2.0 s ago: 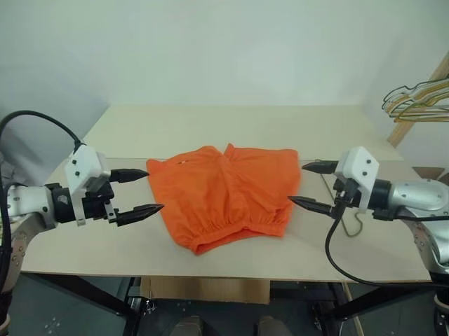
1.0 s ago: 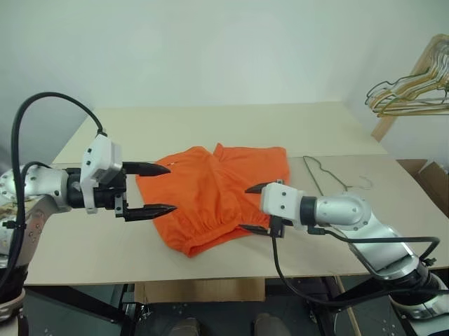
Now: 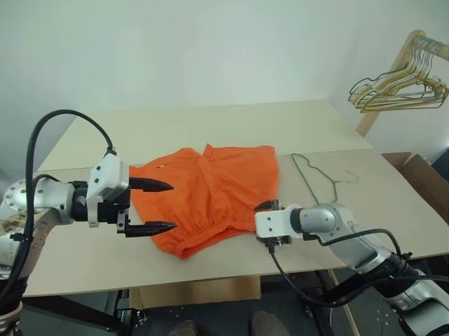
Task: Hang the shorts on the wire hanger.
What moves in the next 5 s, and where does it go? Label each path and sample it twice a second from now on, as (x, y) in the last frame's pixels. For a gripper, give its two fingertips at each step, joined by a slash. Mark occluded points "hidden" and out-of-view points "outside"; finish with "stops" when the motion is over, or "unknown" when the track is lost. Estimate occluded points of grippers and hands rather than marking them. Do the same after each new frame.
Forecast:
orange shorts: (206, 197) (208, 196) (218, 196) (219, 192) (217, 191) (219, 191) (225, 190) (237, 195) (239, 193) (227, 195) (208, 203)
olive wire hanger: (321, 182) (323, 183) (316, 181) (310, 179) (306, 178) (309, 178) (316, 181) (313, 180) (311, 179) (299, 176) (289, 173)
left gripper: (174, 188)/(178, 225) (173, 191)/(177, 228) (176, 192)/(182, 228) (177, 191)/(180, 228) (180, 199)/(180, 236) (180, 207)/(177, 246) (176, 207)/(175, 246) (161, 209)/(161, 240) (163, 205)/(161, 221) (154, 220)/(154, 223) (136, 245)/(134, 254)
right gripper: (253, 209)/(255, 237) (262, 219)/(262, 223) (286, 209)/(286, 213) (288, 193)/(293, 212) (258, 204)/(260, 236) (234, 219)/(233, 248) (240, 232)/(240, 242) (275, 232)/(274, 238) (278, 228)/(278, 234) (273, 221)/(273, 227) (268, 210)/(270, 218)

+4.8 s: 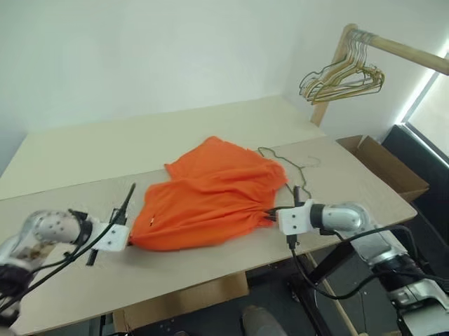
orange shorts: (209, 199) (206, 209) (202, 218) (203, 226) (202, 226) (197, 228) (193, 230) (193, 230) (193, 230) (190, 230) (186, 231)
olive wire hanger: (288, 173) (290, 173) (293, 174) (299, 176) (298, 175) (292, 174) (287, 173) (290, 160) (295, 137) (245, 145) (243, 144)
left gripper: (133, 240)/(132, 244) (141, 253)/(137, 269) (149, 266)/(142, 293) (158, 244)/(151, 276) (200, 184)/(204, 210) (218, 163)/(225, 187) (218, 166)/(224, 192) (215, 164)/(221, 190) (213, 160)/(220, 184) (195, 125)/(206, 153) (196, 153)/(203, 178)
right gripper: (265, 211)/(265, 217) (273, 209)/(277, 219) (281, 206)/(290, 221) (300, 205)/(308, 223) (311, 195)/(310, 204) (314, 193)/(310, 198) (311, 192)/(308, 196) (311, 181)/(309, 185) (314, 164)/(312, 167) (295, 142)/(293, 145) (295, 136)/(293, 138)

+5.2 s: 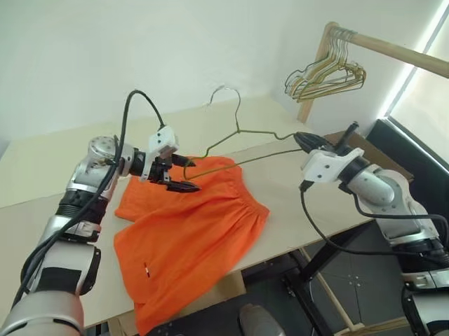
orange shorts: (184, 232) (182, 232) (180, 233) (186, 231) (195, 228) (196, 228) (198, 227) (204, 225) (213, 223) stops
olive wire hanger: (242, 144) (241, 144) (240, 143) (231, 178) (233, 185) (237, 187) (241, 183) (269, 177) (319, 184) (334, 202) (327, 203)
left gripper: (196, 165)/(201, 188) (199, 176)/(200, 178) (199, 175)/(199, 178) (183, 196)/(184, 199) (184, 201)/(185, 205) (188, 203)/(188, 207) (184, 194)/(186, 202) (168, 149)/(180, 175) (214, 131)/(233, 166) (214, 176)/(225, 214) (211, 176)/(219, 216)
right gripper: (295, 133)/(293, 136) (293, 132)/(292, 135) (292, 134)/(281, 157) (280, 154)/(274, 184) (274, 177)/(272, 205) (278, 192)/(277, 210) (281, 204)/(279, 207) (299, 214)/(297, 217) (326, 226)/(325, 229) (342, 242)/(341, 245) (338, 245)/(337, 248)

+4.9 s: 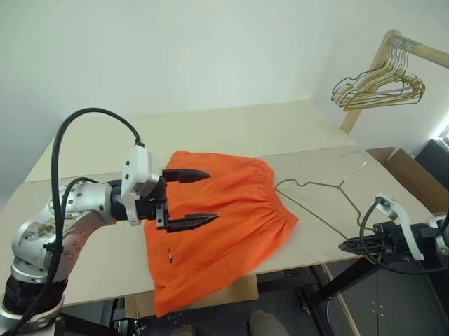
orange shorts: (213, 223) (209, 224) (206, 225) (204, 224) (203, 224) (203, 223) (201, 220) (190, 224) (181, 231) (177, 235) (175, 235)
olive wire hanger: (329, 202) (320, 204) (310, 207) (292, 200) (284, 199) (280, 191) (269, 169) (251, 161) (243, 164) (242, 165) (239, 161)
left gripper: (211, 176)/(220, 216) (209, 179)/(217, 219) (206, 183)/(215, 222) (204, 182)/(212, 222) (203, 182)/(211, 222) (201, 184)/(209, 224) (199, 166)/(206, 206) (198, 134)/(197, 171) (208, 153)/(204, 180) (207, 165)/(206, 172) (203, 168)/(203, 173)
right gripper: (340, 245)/(338, 248) (331, 246)/(330, 249) (323, 248)/(322, 251) (299, 235)/(299, 237) (287, 229)/(287, 232) (282, 219)/(281, 221) (280, 206)/(280, 209) (277, 194)/(275, 197) (275, 191)/(273, 195) (281, 189)/(278, 195) (294, 177)/(283, 194)

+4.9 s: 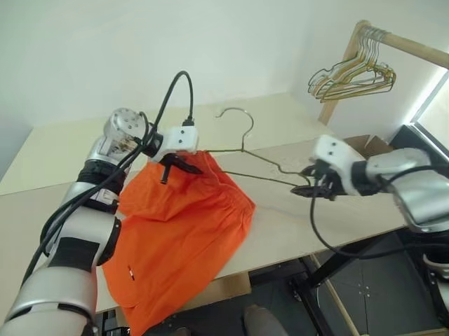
orange shorts: (175, 235) (175, 235) (168, 236) (170, 235) (171, 235) (172, 235) (190, 239) (208, 243) (209, 242) (199, 242) (198, 240)
olive wire hanger: (239, 162) (238, 156) (236, 151) (235, 152) (235, 151) (234, 149) (224, 166) (215, 183) (213, 190) (198, 202) (192, 194)
left gripper: (203, 167)/(203, 173) (203, 169)/(203, 173) (201, 169)/(201, 173) (201, 170)/(201, 174) (201, 169)/(201, 174) (200, 168)/(200, 173) (191, 181)/(191, 185) (182, 192)/(182, 196) (181, 194)/(180, 198) (166, 199)/(165, 203) (161, 199)/(160, 204)
right gripper: (300, 173)/(290, 190) (273, 193)/(258, 206) (243, 213)/(227, 223) (255, 208)/(245, 213) (247, 218)/(241, 221) (237, 222)/(233, 225) (255, 216)/(253, 218) (276, 211)/(274, 213) (276, 214)/(274, 216) (279, 209)/(276, 213) (287, 192)/(279, 205)

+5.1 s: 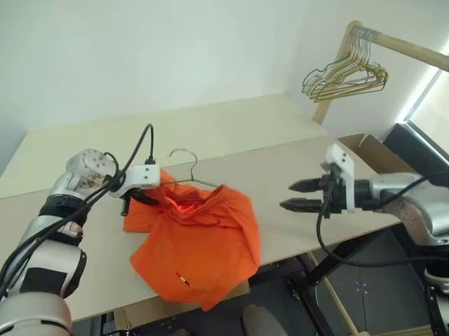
orange shorts: (198, 239) (221, 227) (222, 227) (223, 223) (254, 218) (320, 189) (375, 169) (387, 191) (389, 209) (391, 224) (400, 245)
olive wire hanger: (192, 191) (210, 175) (213, 176) (217, 169) (286, 164) (377, 135) (438, 107) hidden hidden hidden hidden
left gripper: (160, 199)/(159, 204) (176, 185)/(176, 189) (179, 185)/(179, 189) (181, 181)/(181, 186) (190, 115)/(201, 129) (213, 90)/(229, 109) (227, 94)/(243, 115) (227, 96)/(243, 118) (226, 99)/(242, 122) (216, 109)/(232, 134) (184, 152)/(200, 179)
right gripper: (288, 188)/(279, 204) (267, 174)/(256, 190) (253, 186)/(249, 191) (256, 188)/(253, 192) (305, 199)/(302, 203) (363, 178)/(360, 182) (410, 152)/(407, 156) (425, 160)/(423, 164) (425, 154)/(418, 159) (411, 135)/(390, 146) (300, 126)/(273, 148)

